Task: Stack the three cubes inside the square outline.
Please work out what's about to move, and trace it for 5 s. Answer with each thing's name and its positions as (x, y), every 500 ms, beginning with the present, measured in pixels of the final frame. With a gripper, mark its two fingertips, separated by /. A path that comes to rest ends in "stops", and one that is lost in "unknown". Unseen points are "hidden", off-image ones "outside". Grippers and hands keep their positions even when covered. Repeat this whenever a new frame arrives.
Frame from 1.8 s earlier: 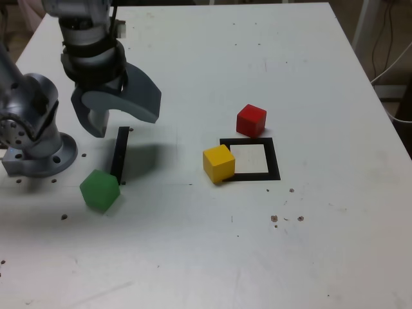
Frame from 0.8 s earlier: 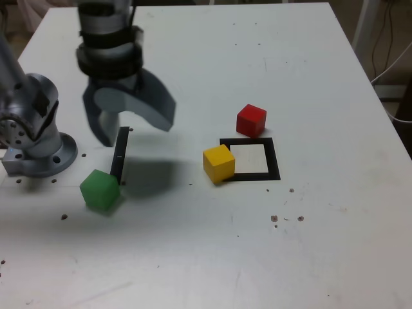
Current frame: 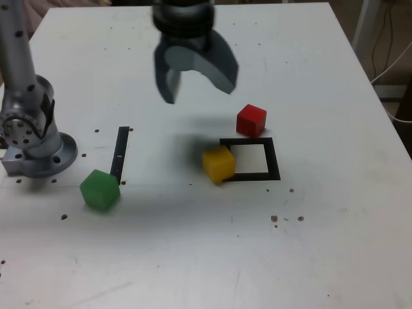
red cube: (251, 121) (251, 121) (251, 121) (251, 121) (251, 121) (250, 121) (245, 118) (246, 117) (240, 123) (247, 131) (253, 138)
gripper: (232, 105)/(177, 95) (258, 115)/(208, 96) (256, 128)/(213, 105) (268, 138)/(225, 115) (265, 143)/(229, 121) (258, 135)/(233, 120) (246, 124)/(235, 118) (245, 113)/(243, 112) (236, 119)/(233, 118) (239, 129)/(236, 128) (252, 139)/(249, 139)

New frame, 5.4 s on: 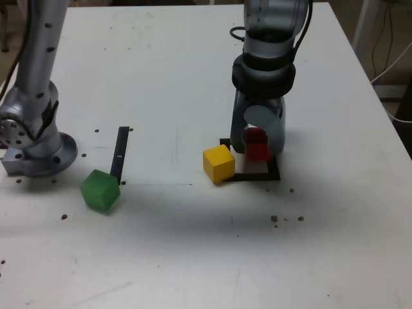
red cube: (259, 144) (251, 147) (246, 150) stops
yellow cube: (219, 164) (214, 165) (211, 167) (209, 167) (208, 167) (207, 167) (207, 167) (207, 167) (207, 167) (207, 167) hidden
gripper: (254, 146)/(250, 146) (248, 148)/(245, 147) (257, 157)/(237, 153) (289, 160)/(233, 151) (289, 153)/(230, 144) (250, 136)/(190, 121) (204, 150)/(155, 114) (183, 143)/(152, 95) (186, 182)/(156, 133) (209, 197)/(179, 151) (223, 197)/(191, 154)

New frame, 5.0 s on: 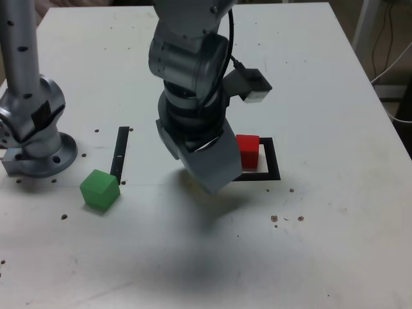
yellow cube: hidden hidden (207, 167) hidden hidden hidden hidden hidden (239, 127) (243, 131) (244, 133)
gripper: (223, 197)/(191, 154) (218, 189)/(194, 155) (217, 180)/(197, 154) (210, 182)/(192, 158) (205, 178)/(192, 161) (199, 163)/(192, 155) (194, 128)/(185, 123) (224, 135)/(214, 132) (241, 131)/(230, 129) (245, 134)/(234, 132) (248, 141)/(234, 137)

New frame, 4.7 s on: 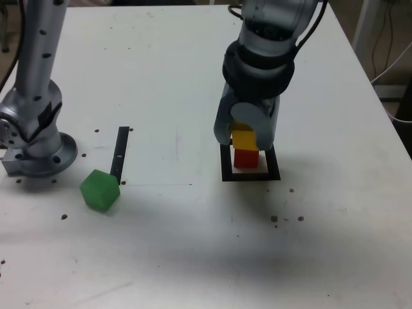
gripper: (246, 138)/(236, 135) (247, 140)/(233, 136) (258, 141)/(235, 135) (257, 141)/(234, 134) (257, 142)/(233, 135) (290, 151)/(233, 136) (285, 141)/(228, 126) (236, 135)/(176, 118) (173, 138)/(115, 114) (133, 161)/(82, 128) (128, 189)/(74, 161)

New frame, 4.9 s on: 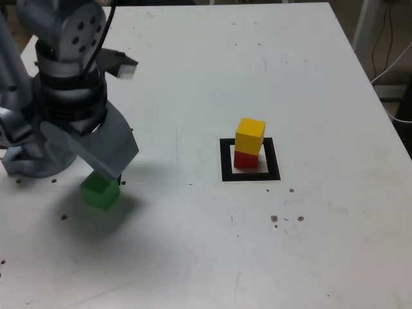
green cube: (100, 191) (100, 191) (100, 191) (98, 188) (98, 175) (110, 155) (165, 120) (210, 100) (234, 104) (245, 108) (248, 110)
gripper: (127, 186)/(74, 157) (133, 198)/(83, 174) (135, 209)/(90, 189) (108, 201)/(87, 191) (95, 191)/(87, 187) (105, 157)/(99, 155) (170, 125)/(162, 123) (206, 109)/(200, 108) (233, 108)/(227, 107) (243, 114)/(236, 113) (244, 116)/(238, 115)

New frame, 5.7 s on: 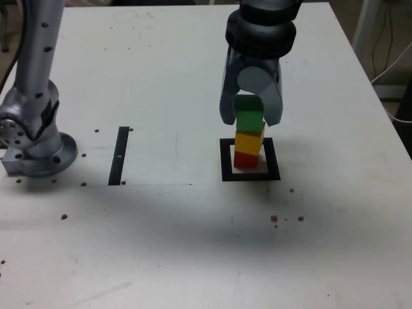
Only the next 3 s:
gripper: (248, 119)/(240, 117) (263, 128)/(237, 123) (294, 129)/(234, 119) (284, 100)/(221, 95) (236, 82)/(172, 78) (186, 107)/(127, 95) (151, 146)/(95, 132)

